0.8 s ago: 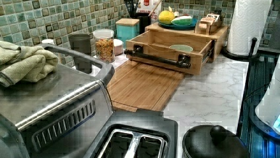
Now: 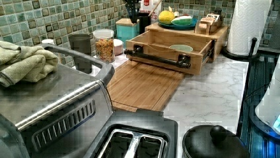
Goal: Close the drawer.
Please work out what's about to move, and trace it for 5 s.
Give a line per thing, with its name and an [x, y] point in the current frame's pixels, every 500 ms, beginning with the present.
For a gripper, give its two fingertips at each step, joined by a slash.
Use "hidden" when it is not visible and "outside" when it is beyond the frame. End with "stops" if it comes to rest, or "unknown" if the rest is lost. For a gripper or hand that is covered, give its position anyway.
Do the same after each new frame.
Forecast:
wooden drawer with black handle: [170, 51] [170, 51] [170, 51] [170, 51] [170, 51] [170, 51] [171, 50] [173, 48] [176, 46] [180, 44] [183, 41]
black robot gripper: [133, 23]/[135, 23] [134, 34]/[136, 33] [132, 39]/[134, 39] [133, 50]/[135, 50] [139, 63]/[142, 63] [144, 73]/[147, 73] [147, 71]/[150, 71] [151, 66]/[154, 66] [156, 61]/[159, 61] [161, 56]/[164, 56] [167, 51]/[170, 51]

